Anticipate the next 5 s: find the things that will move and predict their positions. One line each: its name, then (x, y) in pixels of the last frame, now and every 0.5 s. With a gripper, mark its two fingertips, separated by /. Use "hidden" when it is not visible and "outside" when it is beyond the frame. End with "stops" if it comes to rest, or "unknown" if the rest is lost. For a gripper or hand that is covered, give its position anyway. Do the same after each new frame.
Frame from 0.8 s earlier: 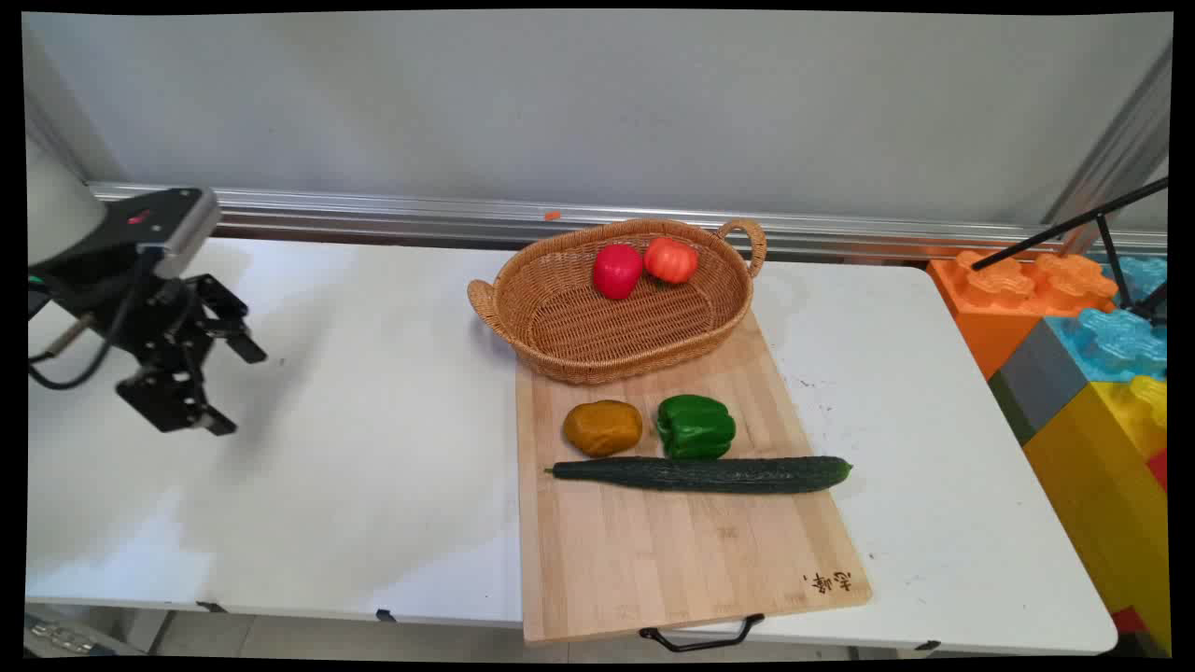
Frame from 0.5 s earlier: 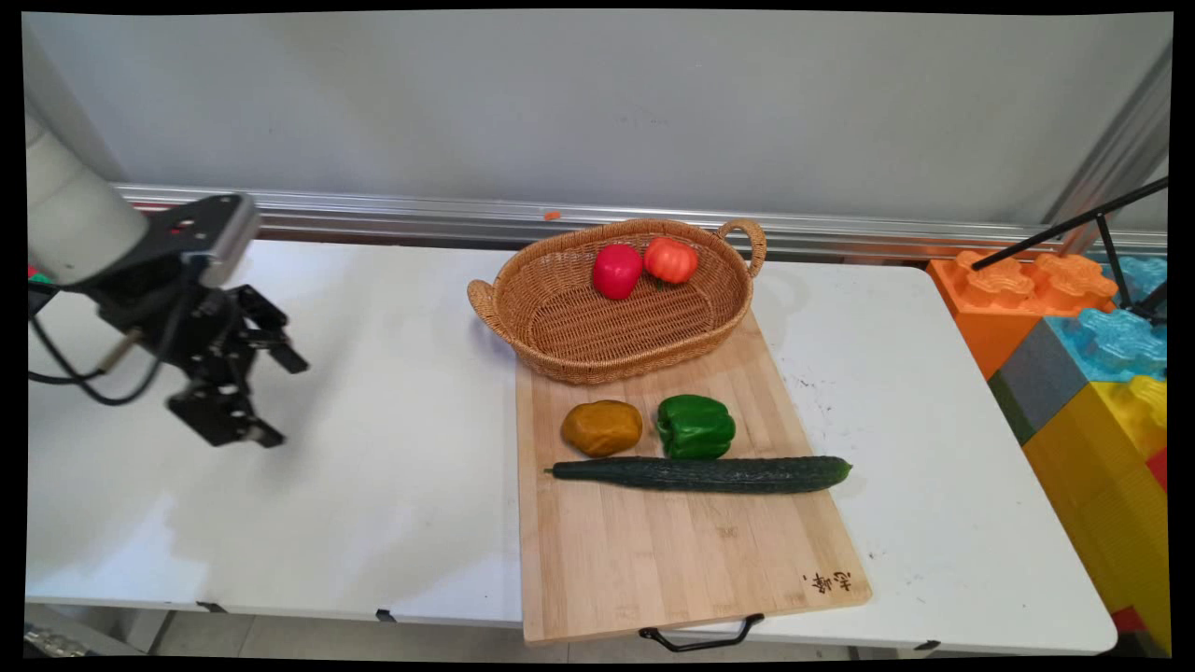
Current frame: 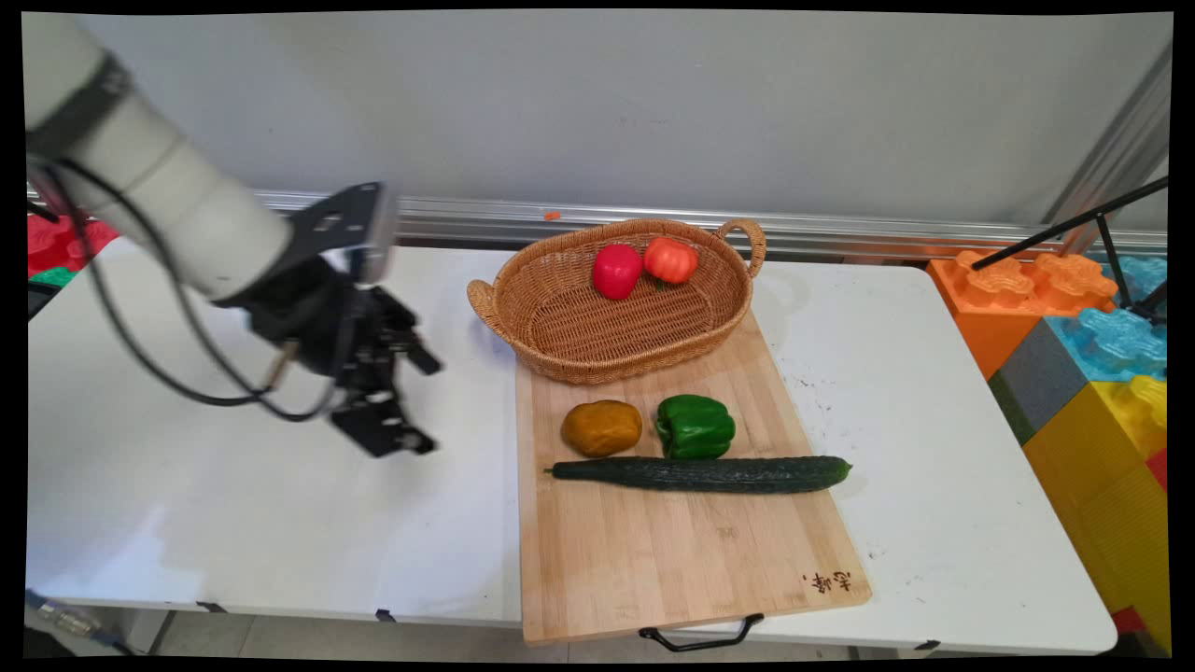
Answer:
long dark green cucumber: (700, 474) (700, 474) (700, 474) (700, 474) (700, 474) (702, 474) (703, 477) (699, 465) (695, 360) (683, 288) (655, 277)
black robot gripper: (435, 370)/(431, 446) (536, 386)/(533, 463) (638, 402)/(635, 479) (723, 419)/(722, 497) (743, 442)/(749, 515) (749, 452)/(754, 507) (755, 461)/(760, 502) (762, 446)/(768, 487) (762, 343)/(769, 380) (749, 271)/(757, 305) (711, 261)/(719, 291)

